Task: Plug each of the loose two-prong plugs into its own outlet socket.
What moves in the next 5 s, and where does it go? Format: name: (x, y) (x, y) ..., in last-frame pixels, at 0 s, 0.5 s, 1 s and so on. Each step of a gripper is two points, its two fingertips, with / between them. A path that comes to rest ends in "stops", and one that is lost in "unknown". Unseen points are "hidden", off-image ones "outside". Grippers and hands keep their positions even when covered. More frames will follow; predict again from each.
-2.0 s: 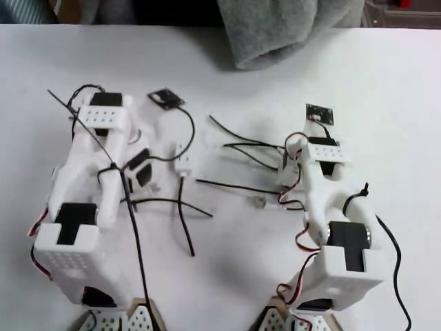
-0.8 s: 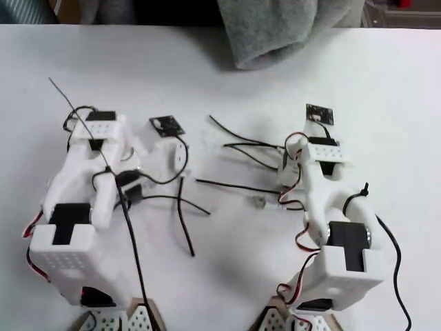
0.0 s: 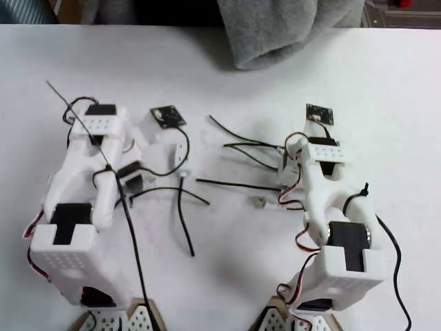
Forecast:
left gripper: (118, 188)/(132, 204) (118, 189)/(133, 206) (119, 189)/(134, 206) (116, 176)/(131, 190) (116, 165)/(131, 179) (107, 159)/(121, 171) (108, 157)/(122, 168) (109, 155)/(122, 165) (112, 155)/(120, 161) stops

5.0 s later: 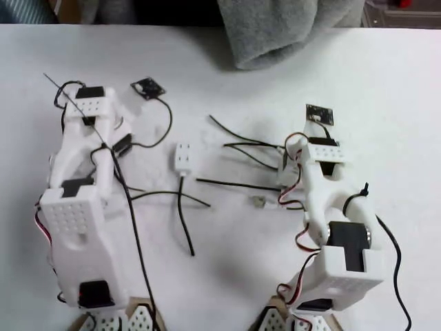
white two-prong plug with black cord: (121, 169) (125, 169) (153, 171) (181, 172) (194, 180) (198, 184) (198, 183) (198, 183) hidden (174, 201) (174, 201)
left gripper: (114, 156)/(120, 160) (124, 150)/(130, 154) (151, 146)/(158, 150) (179, 142)/(187, 147) (187, 153)/(200, 159) (189, 159)/(203, 164) (189, 158)/(203, 164) (189, 158)/(203, 164) (189, 158)/(203, 164) (194, 159)/(206, 166) (196, 159)/(207, 167)
right gripper: (290, 185)/(299, 183) (290, 185)/(299, 183) (290, 185)/(299, 183) (290, 185)/(299, 183) (290, 185)/(299, 183) (281, 162)/(290, 160) (241, 137)/(251, 132) (199, 141)/(211, 134) (176, 167)/(187, 160) (183, 157)/(192, 151) (194, 142)/(202, 138)

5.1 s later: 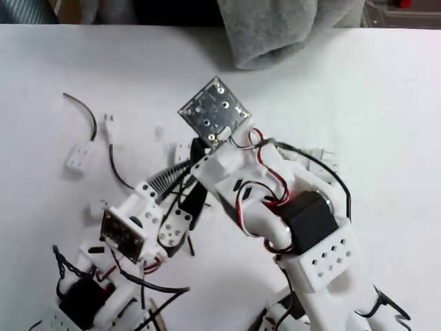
white two-prong plug with black cord: (174, 201) (175, 200) (177, 197) (178, 196) (178, 196) (158, 185) (158, 173) (158, 152) (162, 137) (166, 129) (172, 131)
left gripper: (196, 159)/(207, 167) (197, 159)/(207, 166) (196, 157)/(206, 163) (196, 156)/(205, 163) (196, 156)/(205, 163) (173, 143)/(184, 150) (174, 132)/(184, 139) (179, 121)/(189, 126) (175, 124)/(183, 128) (174, 125)/(182, 130) (179, 127)/(186, 132)
right gripper: (194, 141)/(202, 137) (199, 136)/(207, 131) (231, 120)/(238, 116) (196, 153)/(204, 148) (230, 139)/(237, 135) (257, 129)/(264, 126) (293, 178)/(300, 177) (292, 177)/(299, 175) stops

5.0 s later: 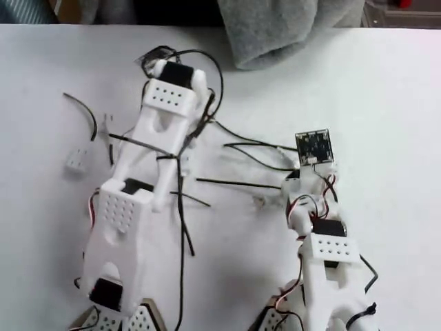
white two-prong plug with black cord: (172, 131) (164, 129) (157, 126) (153, 124) (148, 131) (179, 159) (194, 178) (207, 194) (207, 194) (209, 193) (211, 193)
left gripper: (179, 127)/(186, 132) (174, 124)/(179, 130) (169, 122)/(173, 128) (168, 120)/(171, 127) (172, 112)/(176, 120) (212, 132)/(218, 141) (229, 145)/(236, 156) (243, 157)/(251, 167) (244, 157)/(252, 167) (246, 157)/(253, 167) (247, 158)/(255, 167)
right gripper: (292, 173)/(299, 172) (292, 173)/(299, 171) (292, 173)/(299, 171) (292, 173)/(299, 172) (296, 172)/(302, 171) (296, 172)/(302, 171) (302, 158)/(309, 156) (308, 148)/(315, 147) (308, 157)/(318, 157) (280, 142)/(289, 142) (253, 128)/(260, 127)

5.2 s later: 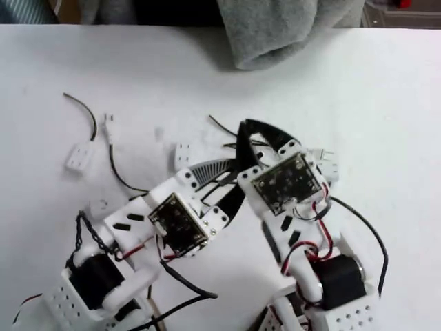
white two-prong plug with black cord: (212, 192) (192, 180) (173, 168) (150, 159) (127, 161) (122, 162) stops
left gripper: (248, 158)/(256, 168) (222, 142)/(231, 150) (197, 125)/(206, 133) (165, 120)/(175, 125) (131, 122)/(140, 125) (121, 124)/(130, 126) stops
right gripper: (242, 123)/(249, 121) (276, 136)/(283, 134) (310, 149)/(318, 148) (276, 172)/(286, 169) (212, 160)/(225, 155) (180, 150)/(197, 143) (174, 151)/(195, 144) (174, 152)/(196, 150) (176, 150)/(200, 153) (190, 144)/(212, 153) (193, 144)/(215, 153)

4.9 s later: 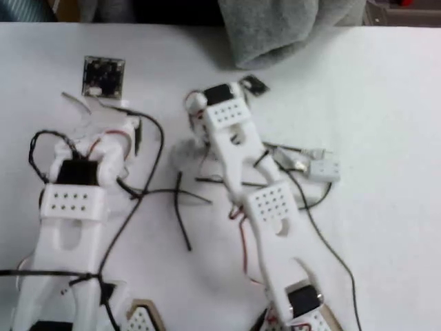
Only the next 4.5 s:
white outlet socket with black cord: (183, 179) (177, 180) (173, 180) (174, 179) (175, 179) (176, 179) (186, 174) (194, 172) stops
white two-prong plug with black cord: (122, 162) (122, 162) (121, 162) (121, 162) (121, 162) (121, 162) (122, 163) (123, 165) (120, 160) (122, 144)
left gripper: (120, 123)/(130, 126) (120, 124)/(130, 126) (120, 124)/(129, 126) (118, 124)/(128, 126) (118, 124)/(128, 126) (118, 124)/(128, 126) (121, 126)/(130, 128) (122, 128)/(131, 130) (120, 123)/(129, 125) (122, 114)/(131, 116)
right gripper: (196, 143)/(217, 153) (181, 147)/(205, 155) (170, 151)/(196, 157) (167, 152)/(193, 157) (168, 153)/(193, 157) (168, 154)/(192, 158) (187, 145)/(208, 154) (201, 142)/(221, 153) (247, 128)/(267, 139) (305, 130)/(324, 140)

